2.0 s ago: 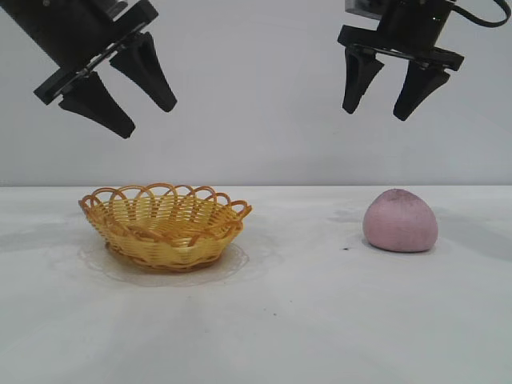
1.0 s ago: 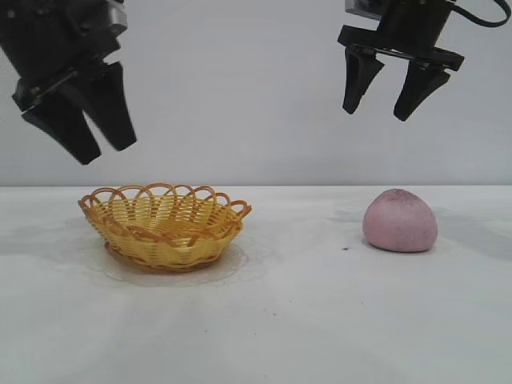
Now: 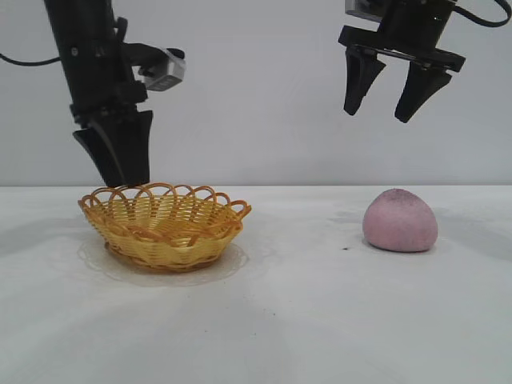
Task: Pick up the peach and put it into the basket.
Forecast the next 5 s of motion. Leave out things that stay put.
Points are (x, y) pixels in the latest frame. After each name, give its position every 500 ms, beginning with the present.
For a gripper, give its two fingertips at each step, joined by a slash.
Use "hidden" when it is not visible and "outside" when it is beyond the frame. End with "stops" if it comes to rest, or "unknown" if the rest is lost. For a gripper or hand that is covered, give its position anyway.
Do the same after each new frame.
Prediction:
yellow wicker basket: (165, 227) (165, 224) (209, 150) (243, 153) (257, 188) (255, 213) (244, 219) (238, 223) stops
robot's left gripper: (126, 197)/(139, 196) (124, 226)/(126, 226) (149, 147)/(149, 147) (174, 160)/(174, 160) (192, 204)/(192, 204) (179, 225)/(201, 213) (103, 238)/(155, 222) (70, 149)/(102, 150) (25, 142)/(55, 146) outside outside

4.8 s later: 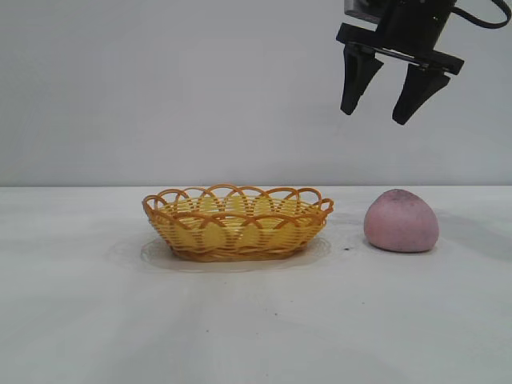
pink peach: (400, 222) (400, 222) (400, 222) (400, 222) (400, 222) (400, 222) (400, 222) (395, 220) (391, 219) (379, 209) (300, 168)
robot's right gripper: (352, 121)/(385, 129) (352, 121)/(385, 129) (352, 121)/(385, 129) (355, 124)/(388, 132) (364, 129)/(399, 139) (369, 131)/(396, 138) (419, 210)/(451, 218) (386, 216)/(418, 223) (377, 215)/(406, 220) (390, 207)/(390, 207) (323, 105)/(323, 105)

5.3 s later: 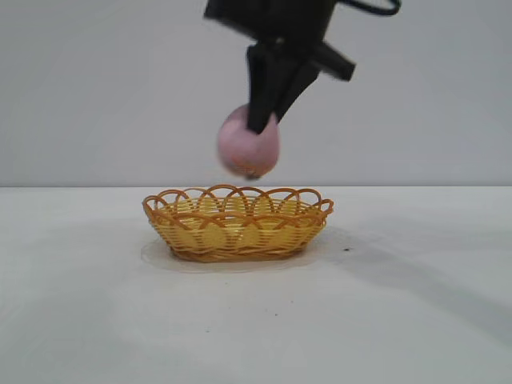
pink peach: (249, 142) (240, 194) (244, 209) stops
robot's right gripper: (253, 144)/(253, 144) (235, 202)/(257, 206) (255, 143)/(292, 149) (390, 128)/(426, 133) (478, 101)/outside outside outside stops

